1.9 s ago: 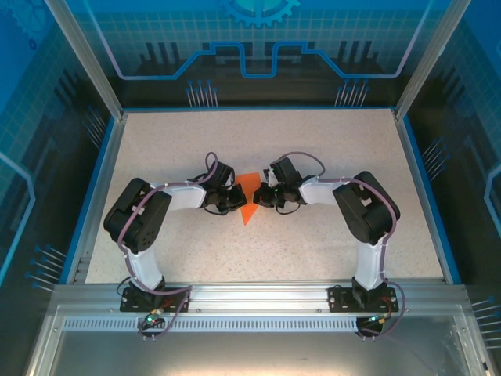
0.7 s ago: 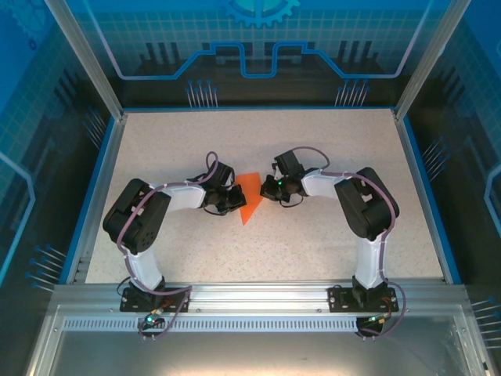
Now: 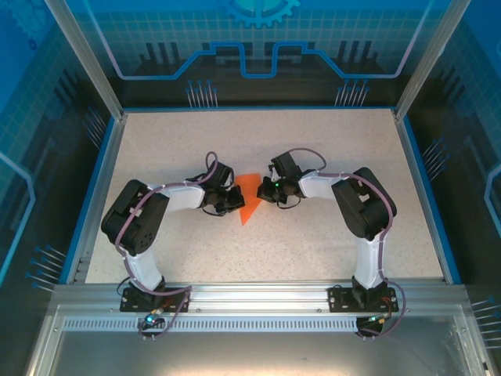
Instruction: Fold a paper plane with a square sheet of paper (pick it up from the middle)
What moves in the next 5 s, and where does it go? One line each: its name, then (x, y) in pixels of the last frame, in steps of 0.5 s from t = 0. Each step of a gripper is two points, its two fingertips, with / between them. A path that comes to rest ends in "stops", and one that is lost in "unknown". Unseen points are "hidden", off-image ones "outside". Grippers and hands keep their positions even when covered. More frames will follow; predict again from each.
orange folded paper: (248, 195) (265, 199) stops
robot's left gripper: (242, 205)/(242, 205) (248, 202)/(252, 201) (256, 220)/(256, 220) (252, 221)/(253, 221) (252, 221)/(253, 221) (251, 221)/(252, 221) (251, 221)/(252, 221) (249, 213)/(260, 212) (258, 203)/(267, 207) (247, 201)/(256, 203) (242, 203)/(252, 204)
robot's right gripper: (259, 197)/(259, 197) (275, 206)/(275, 206) (275, 205)/(275, 205) (264, 199)/(264, 199) (258, 216)/(258, 216) (265, 213)/(265, 213) (283, 202)/(283, 202) (293, 187)/(310, 196) (299, 191)/(320, 202) (273, 205)/(289, 213) (264, 206)/(278, 213)

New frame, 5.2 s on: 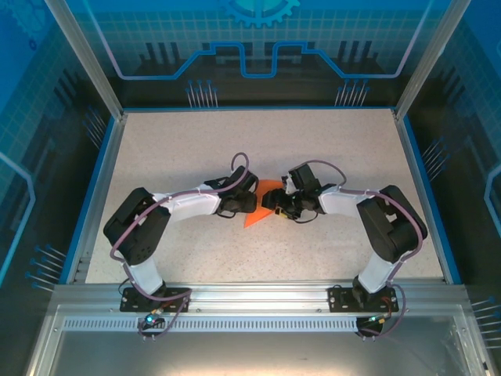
orange folded paper: (265, 201) (265, 201) (273, 196) (284, 200) (286, 203) (286, 204) stops
robot's left gripper: (242, 203)/(251, 204) (239, 204)/(249, 205) (242, 208)/(258, 212) (252, 200)/(267, 210) (255, 199)/(270, 209) (263, 207)/(273, 217) (268, 209)/(273, 216) (269, 215)/(272, 219) (270, 214)/(274, 221) (272, 210)/(276, 215) (273, 213)/(274, 214)
robot's right gripper: (262, 206)/(275, 212) (264, 209)/(266, 210) (276, 207)/(277, 208) (285, 203)/(286, 203) (286, 198)/(288, 199) (277, 201)/(278, 202) (277, 204)/(278, 205) (278, 206)/(279, 207) (279, 207)/(280, 208) (277, 207)/(278, 208) (283, 198)/(293, 208)

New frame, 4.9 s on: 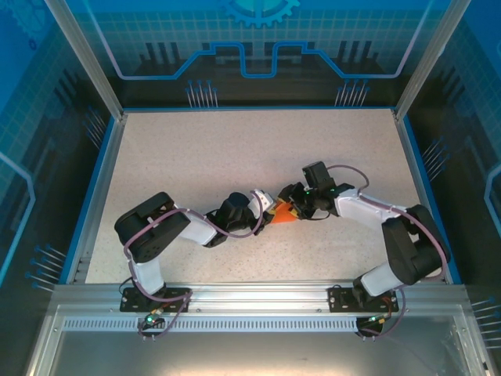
robot's right gripper: (280, 199)/(289, 209) (293, 201)/(303, 208) (290, 205)/(295, 208) (286, 207)/(292, 211) (283, 206)/(289, 210) (282, 204)/(289, 210) stops

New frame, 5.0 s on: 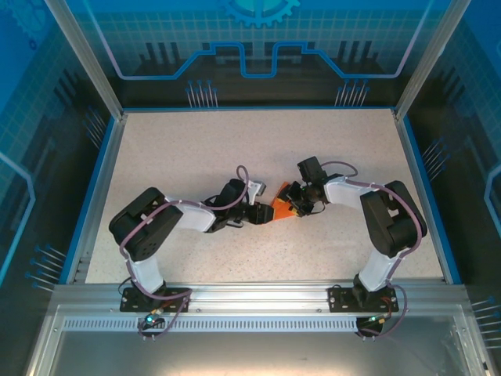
robot's left gripper: (265, 211)/(273, 213) (263, 209)/(272, 213) (263, 208)/(270, 211) (263, 208)/(271, 211) (264, 200)/(271, 201) (270, 205)/(273, 205) (271, 209)/(273, 209) (269, 210)/(271, 210) (269, 204)/(272, 203) (273, 206)/(275, 206) (271, 210)/(274, 210)

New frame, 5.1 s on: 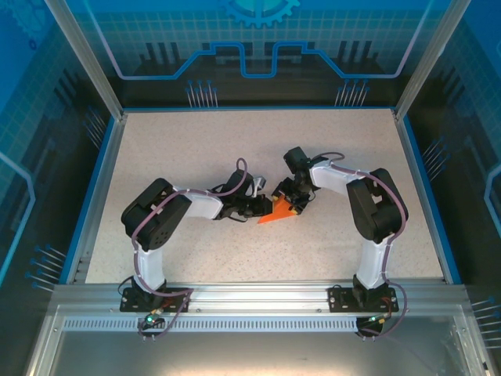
robot's left gripper: (270, 211)/(273, 210) (270, 212)/(271, 212) (270, 212)/(272, 212) (270, 212)/(272, 212) (269, 206)/(272, 206) (271, 209)/(274, 208) (269, 215)/(272, 215) (267, 215)/(269, 215) stops
robot's right gripper: (279, 203)/(292, 213) (277, 201)/(292, 210) (284, 199)/(298, 205) (282, 204)/(294, 208) stops

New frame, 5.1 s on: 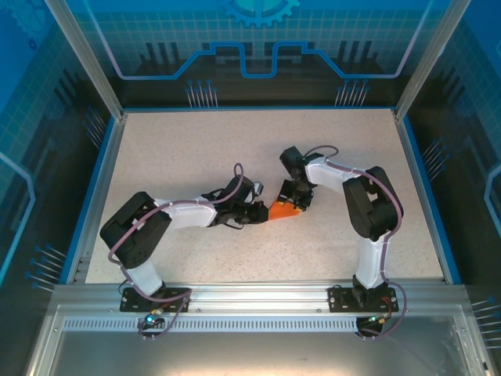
robot's left gripper: (266, 217)/(268, 217) (268, 219)/(270, 219) (267, 218)/(269, 218) (266, 218)/(268, 218) (266, 218)/(268, 218) (265, 219)/(267, 219) (261, 220)/(263, 219) (256, 215)/(259, 214) (275, 210)/(277, 210) (273, 212)/(274, 212) (272, 213)/(273, 213)

